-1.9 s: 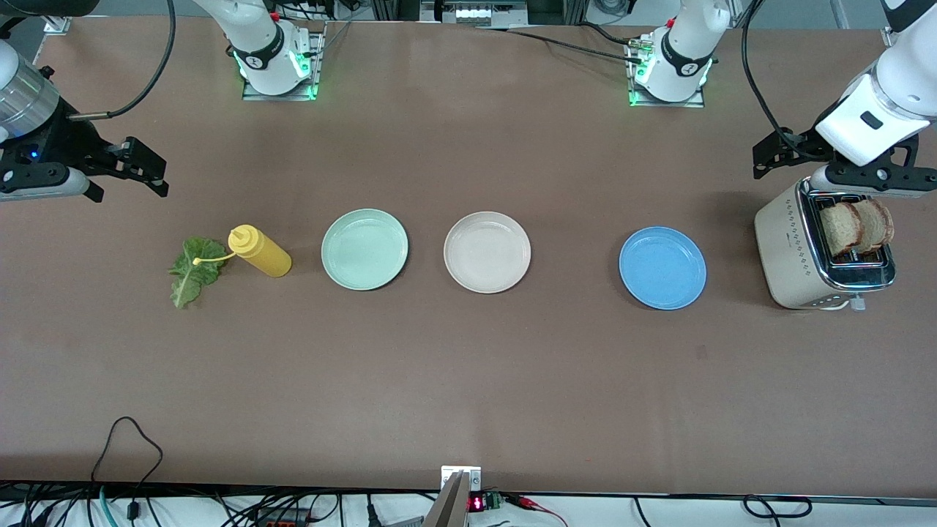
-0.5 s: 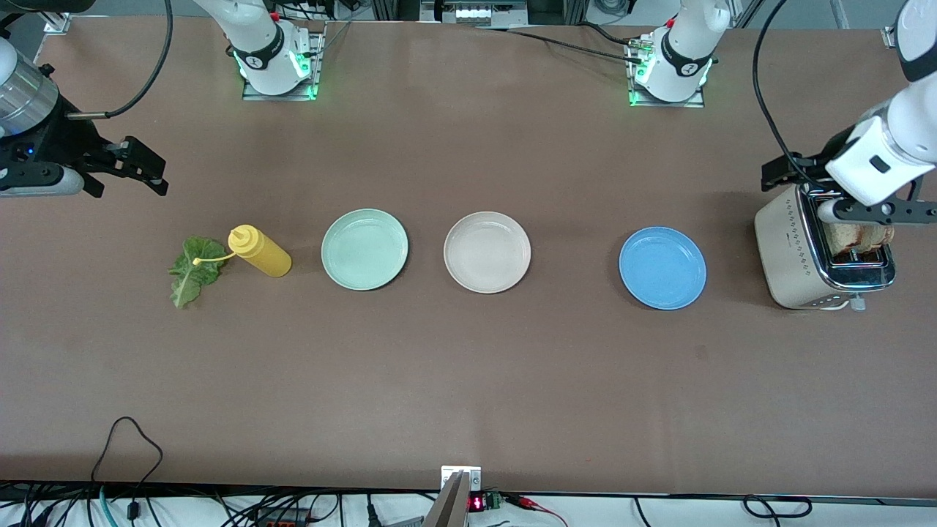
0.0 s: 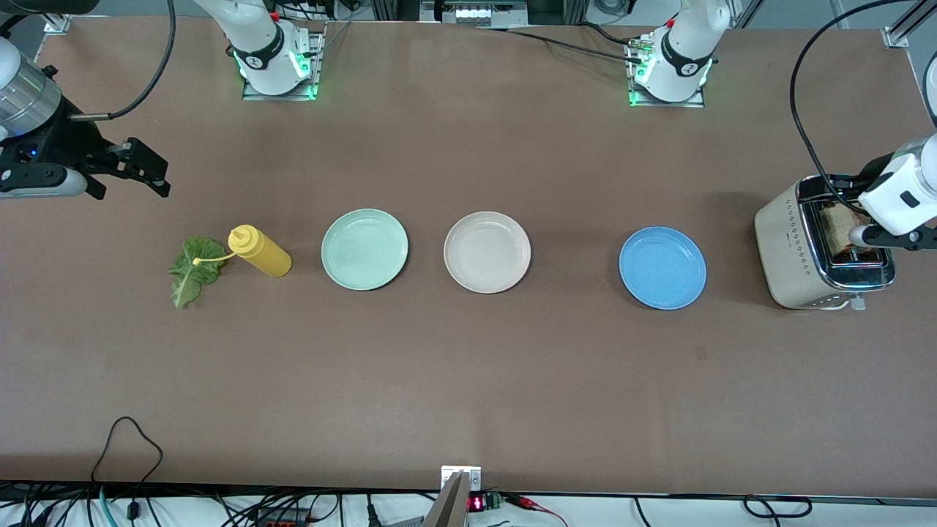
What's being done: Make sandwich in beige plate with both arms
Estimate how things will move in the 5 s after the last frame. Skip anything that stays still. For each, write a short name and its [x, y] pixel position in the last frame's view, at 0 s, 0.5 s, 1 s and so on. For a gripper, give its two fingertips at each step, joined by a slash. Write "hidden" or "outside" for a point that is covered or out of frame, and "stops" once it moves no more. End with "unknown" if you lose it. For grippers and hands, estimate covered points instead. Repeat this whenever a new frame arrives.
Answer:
bread slice: [839, 230] [839, 230] [839, 230] [839, 230] [842, 229] [828, 224] [769, 211] [710, 197] [648, 197] [583, 226] [524, 241]
robot's left gripper: [806, 195]/[864, 197] [845, 215]/[901, 218] [841, 216]/[892, 219] [840, 219]/[868, 220] [850, 220]/[854, 221] [888, 199]/[894, 200] [889, 179]/[895, 181] [781, 180]/[786, 182] [663, 190]/[666, 192] [597, 222]/[600, 223] [541, 239]/[543, 241]
robot's right gripper: [105, 195]/[164, 193] [102, 196]/[162, 194] [115, 196]/[172, 194] [119, 194]/[175, 191] [119, 194]/[175, 191] [119, 193]/[175, 190] [117, 198]/[174, 187] [109, 226]/[150, 198] [135, 254]/[159, 215] [192, 270]/[203, 229] [227, 270]/[235, 231]

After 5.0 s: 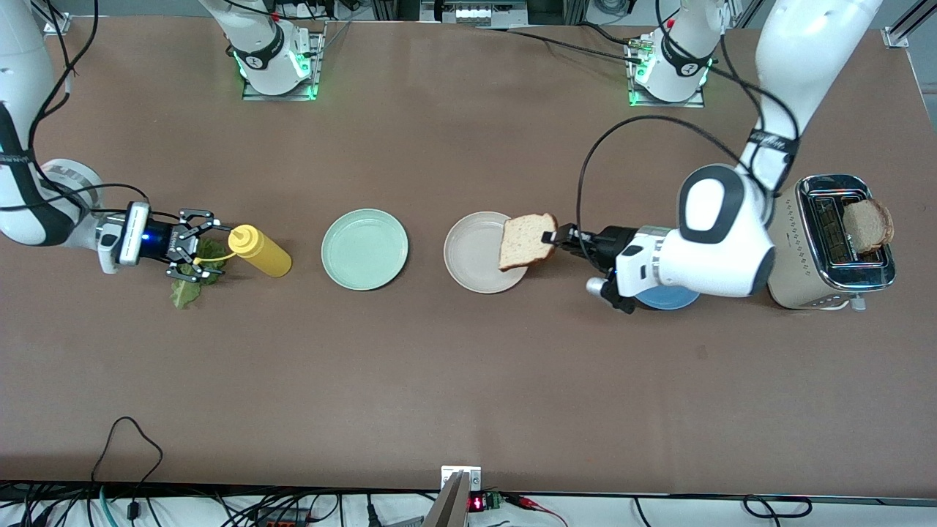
bread slice: [527, 240] [497, 249] [495, 251] stops
yellow mustard bottle: [261, 250] [261, 251] [266, 254] [270, 257] [272, 263] [274, 277] [305, 292] [357, 292] [387, 279] [411, 265] [432, 252]
robot's left gripper: [543, 238]/[545, 239] [514, 245]/[516, 246] [500, 240]/[501, 241] [499, 240]/[503, 245] [534, 239]/[551, 265] [582, 228]/[605, 259] [638, 217]/[674, 247] [704, 215]/[751, 242] [754, 179]/[815, 189] [774, 162]/[836, 167] [782, 145]/[844, 149]
robot's right gripper: [225, 270]/[232, 231] [248, 274]/[255, 236] [262, 279]/[268, 242] [277, 283]/[284, 246] [287, 280]/[291, 250] [292, 289]/[295, 270] [314, 313]/[318, 292] [352, 312]/[355, 293] [388, 295]/[391, 278] [408, 278]/[409, 263] [427, 269]/[426, 256]

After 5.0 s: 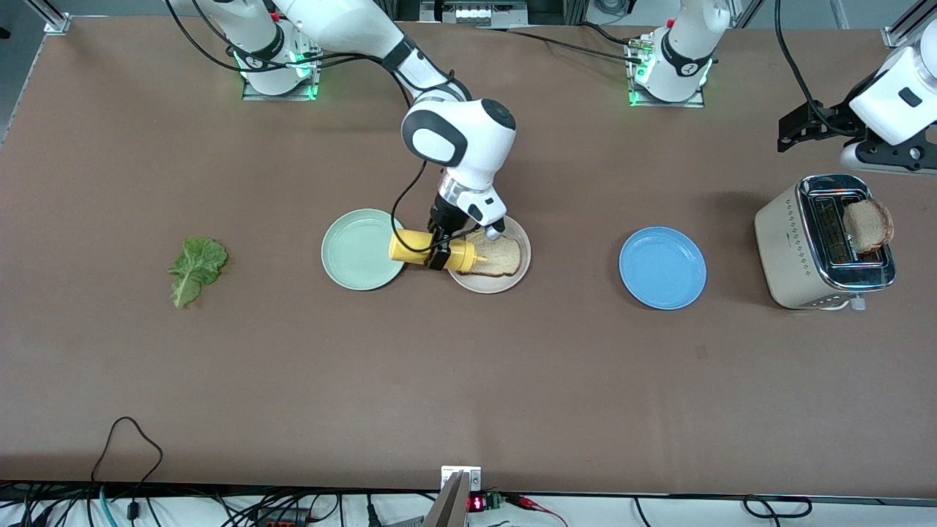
yellow mustard bottle: [433, 252] [420, 260] [393, 270] [332, 284] [292, 291] [282, 273] [274, 263] [268, 261] stops
robot's right gripper: [426, 269]/[426, 256] [427, 271]/[427, 259] [383, 288]/[388, 273] [322, 300]/[329, 281] [289, 304]/[294, 285] [299, 287]/[302, 269] [292, 273]/[294, 256] [285, 273]/[287, 249] [269, 283]/[274, 244] [238, 271]/[242, 233] [192, 262]/[194, 223]

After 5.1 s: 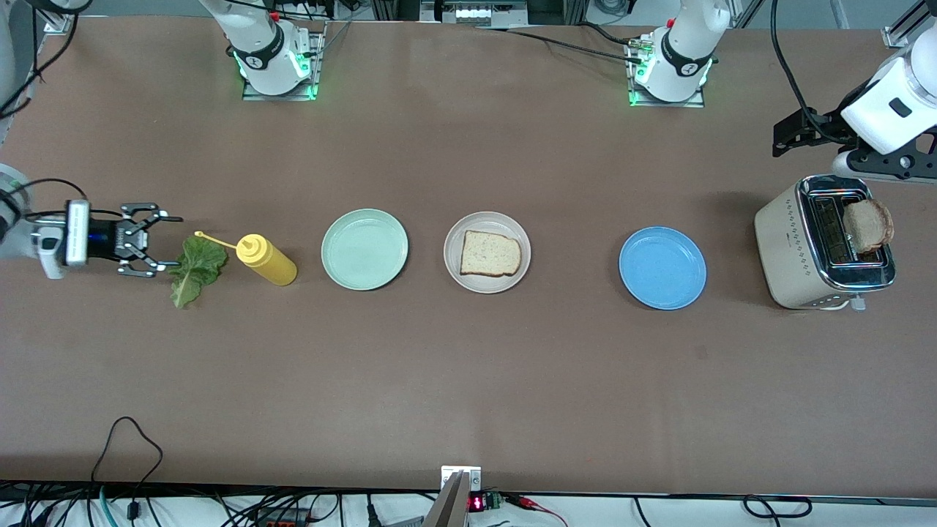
green lettuce leaf: [196, 269] [196, 269] [196, 269] [196, 269] [196, 269] [196, 268] [185, 264] [167, 256] [148, 249] [215, 244] [332, 255]
robot's right gripper: [180, 261]/[182, 221] [139, 261]/[145, 219] [126, 276]/[150, 240] [126, 266]/[162, 251] [142, 276]/[185, 275] [161, 290]/[199, 287] [174, 289]/[183, 288] [154, 287]/[155, 286] [146, 268]/[147, 267] [211, 254]/[212, 252] [331, 253]/[332, 251]

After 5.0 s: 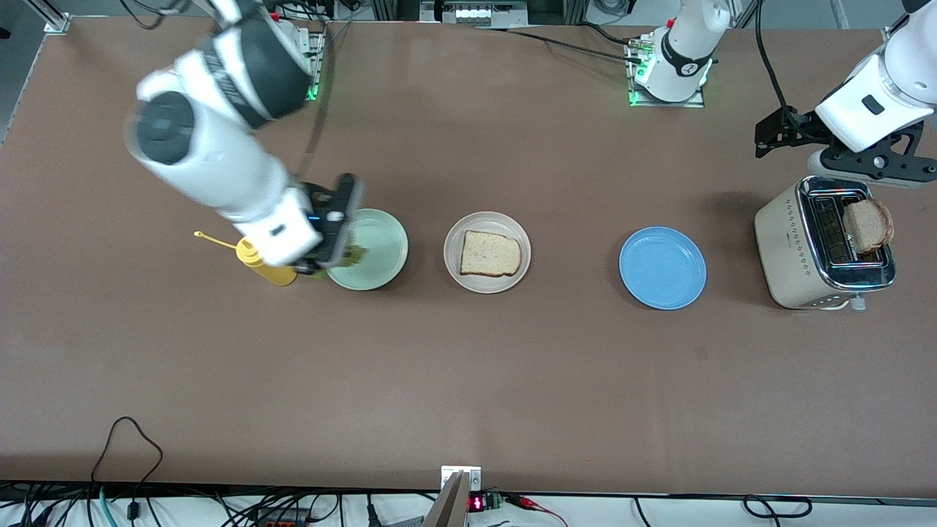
bread slice: [868, 225] [868, 225] [868, 225] [868, 225] [868, 225] [868, 225] [868, 225] [868, 225] [868, 225] [868, 227] [878, 202]
green lettuce leaf: [341, 256] [430, 261] [483, 263] stops
robot's left gripper: [760, 151]/[822, 159] [757, 159]/[819, 166] [757, 163]/[818, 170] [757, 163]/[818, 170] [757, 163]/[818, 170] [772, 183]/[831, 186] [858, 213]/[915, 212] [881, 219]/[931, 223] [875, 212]/[893, 214] [881, 212]/[888, 213] [907, 179]/[914, 181]
robot's right gripper: [342, 254]/[342, 252] [450, 270]/[451, 269] [490, 264]/[490, 262] [496, 262]/[496, 261] [500, 268]/[505, 257] [460, 287]/[480, 250] [375, 292]/[415, 260] [280, 273]/[333, 268] [186, 261]/[242, 267] [136, 259]/[192, 266] [97, 229]/[154, 236]

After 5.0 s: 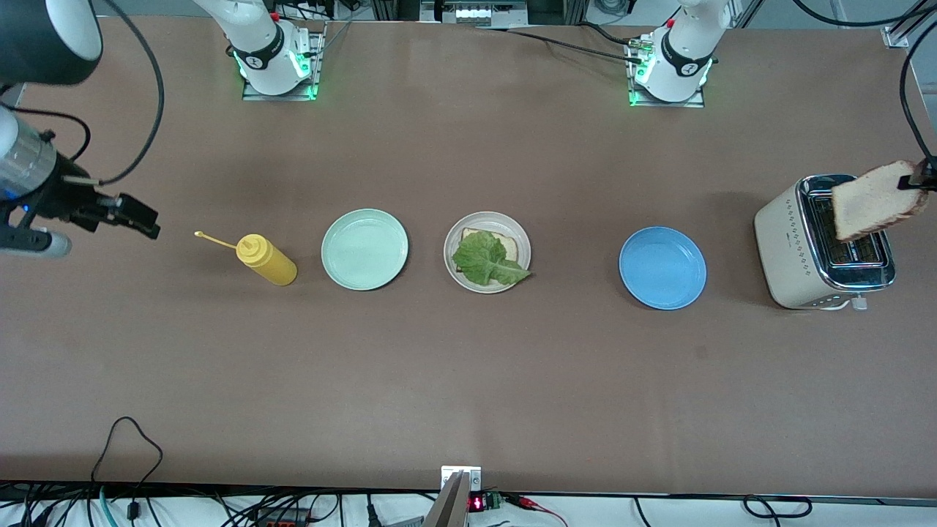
bread slice: [878, 201] [731, 209] [590, 226] [492, 256] [479, 247] [485, 244] stops
robot's left gripper: [903, 179]/[910, 181] [765, 190]/[769, 193] [608, 218]/[610, 221] [503, 247]/[505, 248] [497, 238]/[499, 239] [511, 233]/[523, 247] [566, 233]/[592, 263] [665, 223]/[705, 255] [750, 203]/[805, 228] [789, 187]/[853, 196] [772, 175]/[832, 178]
robot's right gripper: [98, 226]/[154, 233] [107, 188]/[164, 193] [101, 189]/[158, 193] [104, 190]/[162, 191] stops

